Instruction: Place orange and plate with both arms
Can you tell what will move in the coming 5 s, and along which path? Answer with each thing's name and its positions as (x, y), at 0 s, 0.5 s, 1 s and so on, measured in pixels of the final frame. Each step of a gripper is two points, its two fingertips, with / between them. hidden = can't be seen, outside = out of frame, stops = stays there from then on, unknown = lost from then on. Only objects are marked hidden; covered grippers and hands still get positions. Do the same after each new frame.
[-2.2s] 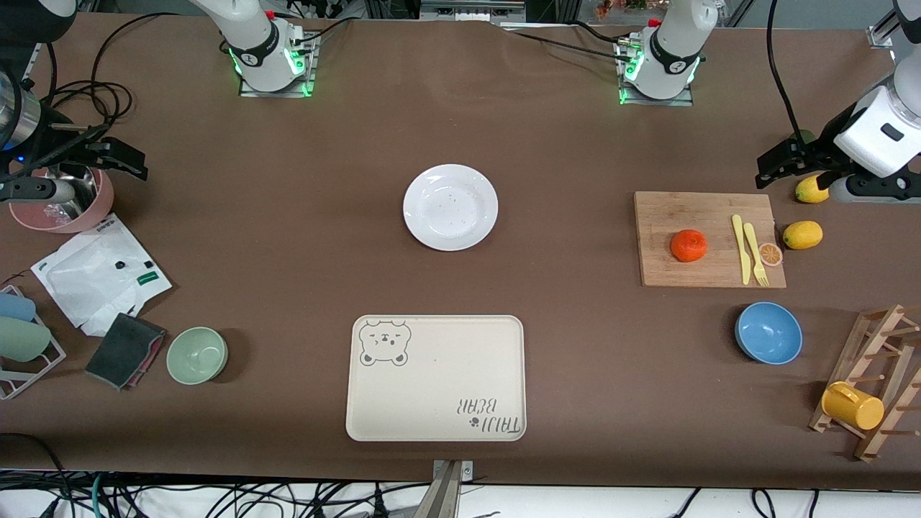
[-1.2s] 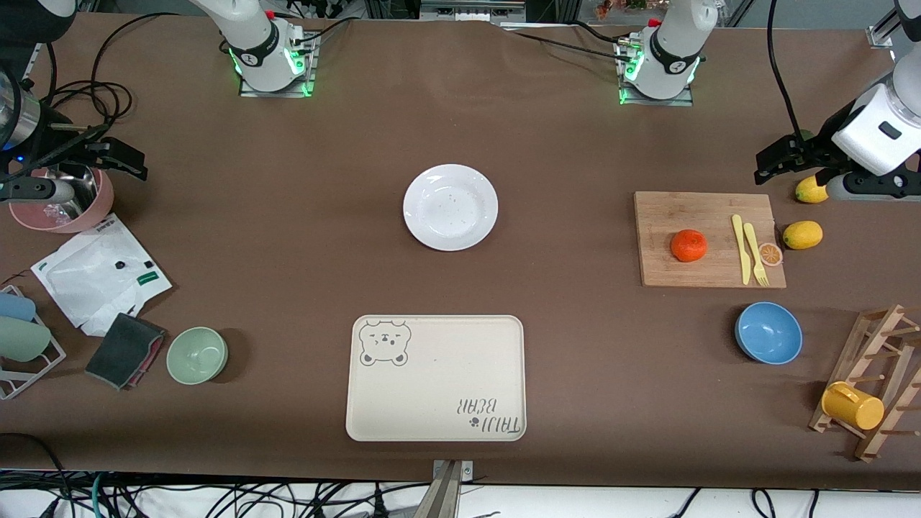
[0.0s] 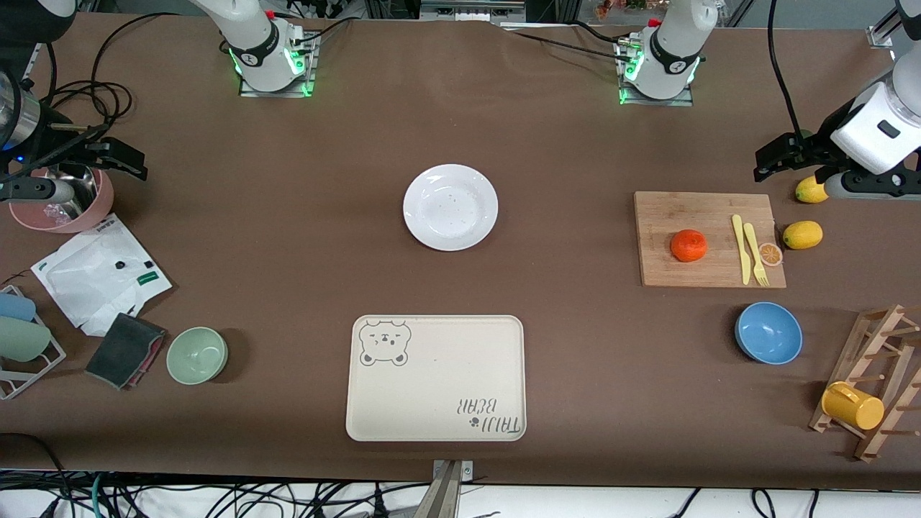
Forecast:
robot's left gripper: (758, 176)/(814, 177) (754, 172)/(810, 174) (752, 173)/(806, 174) (751, 173)/(806, 174) (752, 171)/(806, 172) (752, 170)/(806, 171) (752, 169)/(806, 170) (754, 168)/(808, 169) (736, 199)/(786, 199) (709, 238)/(752, 237) (680, 243)/(717, 242)

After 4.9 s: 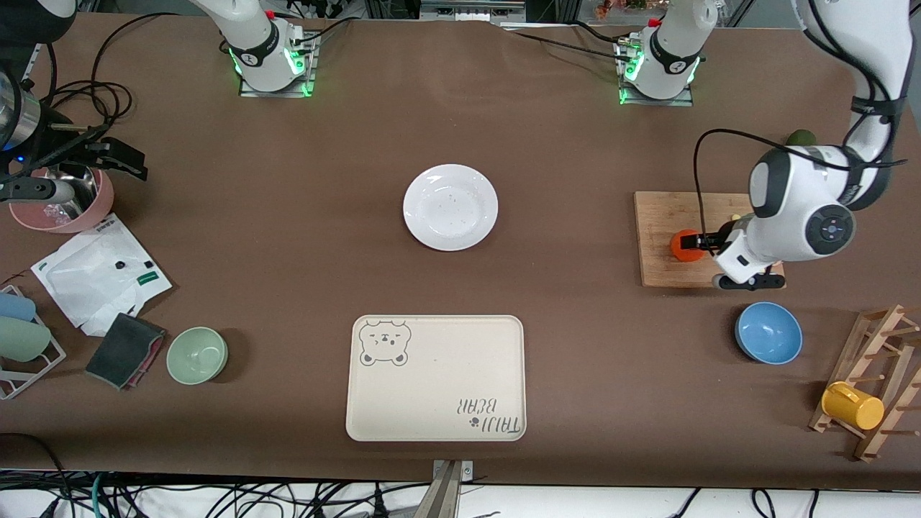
orange: (689, 246) (685, 248) (671, 252) (597, 245) hidden hidden hidden hidden (459, 199) stops
robot's left gripper: (685, 243)/(724, 242) (670, 245)/(704, 244) (656, 250)/(686, 250) (578, 243)/(609, 240) (484, 222)/(514, 215) (447, 206)/(475, 197) (443, 204)/(475, 194) (472, 221)/(507, 208) (558, 233)/(601, 226) (668, 256)/(715, 263) (716, 251)/(764, 261)
robot's right gripper: (87, 173)/(143, 175) (87, 173)/(143, 175) (86, 173)/(143, 175) (86, 173)/(142, 175) (86, 172)/(142, 174) (90, 174)/(145, 176) (131, 193)/(183, 189) (244, 221)/(281, 216) (328, 220)/(359, 218) (376, 211)/(405, 208) (387, 216)/(412, 208)

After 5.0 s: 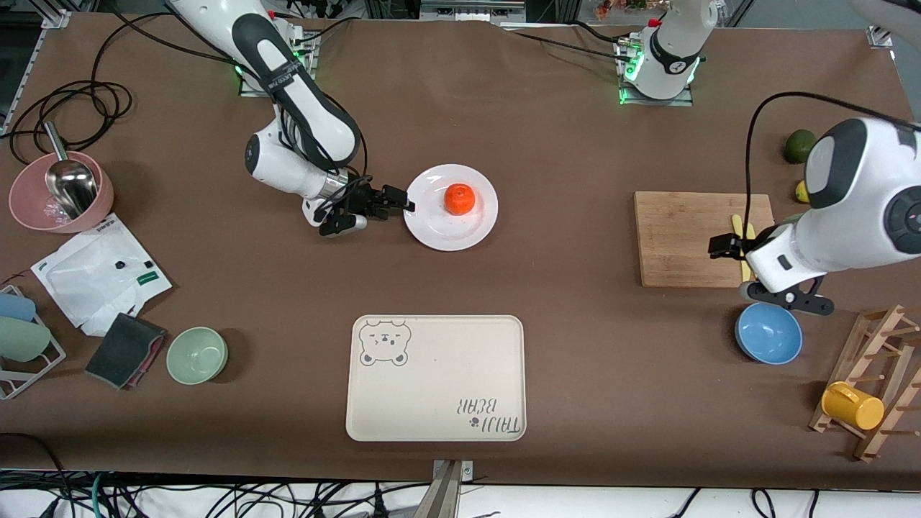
orange: (459, 199) (459, 199) (465, 201) (470, 204) (465, 215) (469, 224) (475, 257) (465, 302) (450, 349) (448, 361) (448, 363)
white plate: (450, 207) (450, 207) (456, 209) (461, 212) (456, 222) (459, 231) (463, 264) (452, 309) (437, 356) (435, 367) (435, 368)
robot's left gripper: (715, 252)/(762, 263) (745, 206)/(799, 214) (733, 167)/(787, 171) (732, 162)/(786, 165) stops
robot's right gripper: (387, 215)/(412, 208) (396, 220)/(420, 210) (417, 219)/(422, 216) (423, 223)/(425, 222) (417, 230)/(418, 229) (419, 236)/(420, 235) (422, 263)/(423, 263) (398, 319)/(399, 319) (394, 351)/(395, 350) (392, 360)/(393, 360) (393, 359)/(394, 359)

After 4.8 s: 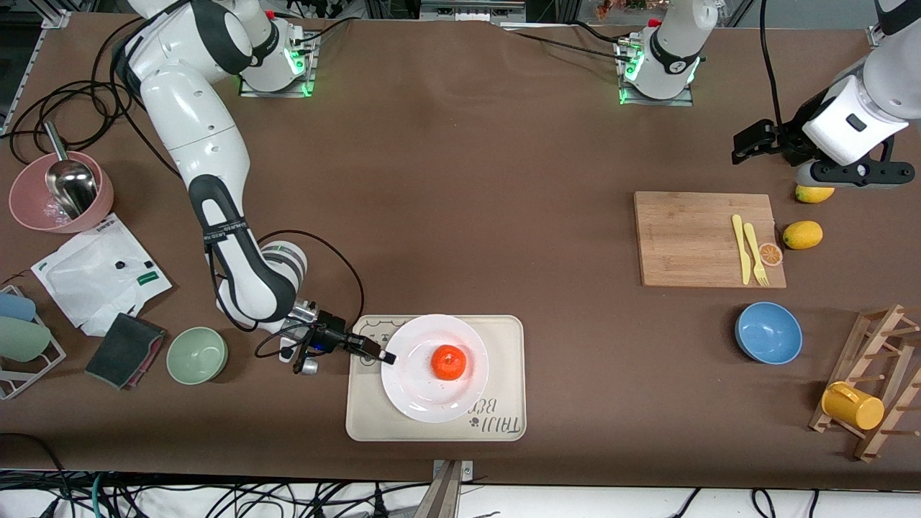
robot's right gripper: (393, 359)/(394, 359) (389, 361)/(395, 360) (379, 362)/(393, 357) (378, 363)/(392, 358) (383, 361)/(402, 353) (375, 357)/(399, 346) (363, 342)/(393, 327) (308, 310)/(346, 296) (236, 283)/(279, 273) (176, 247)/(225, 240) (122, 198)/(175, 195)

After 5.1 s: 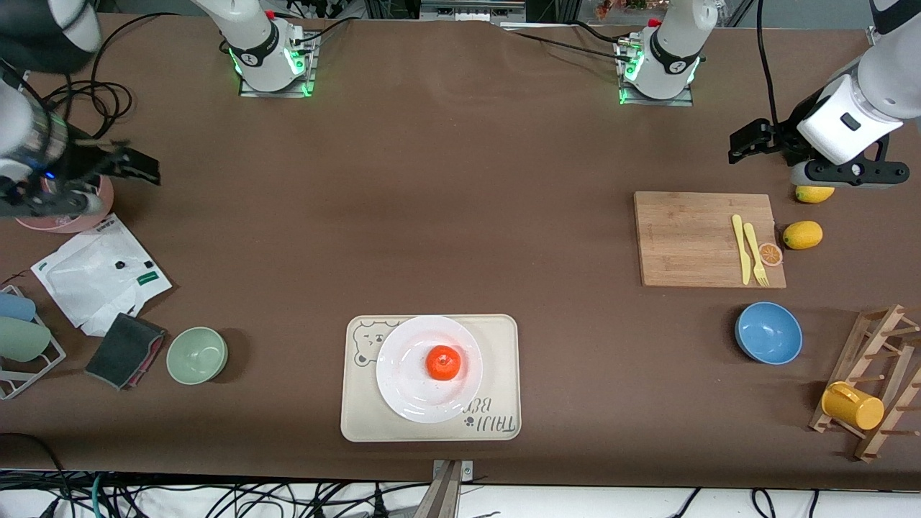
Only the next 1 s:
robot's right gripper: (101, 181)/(155, 179) (64, 154)/(121, 156) (77, 156)/(131, 161)

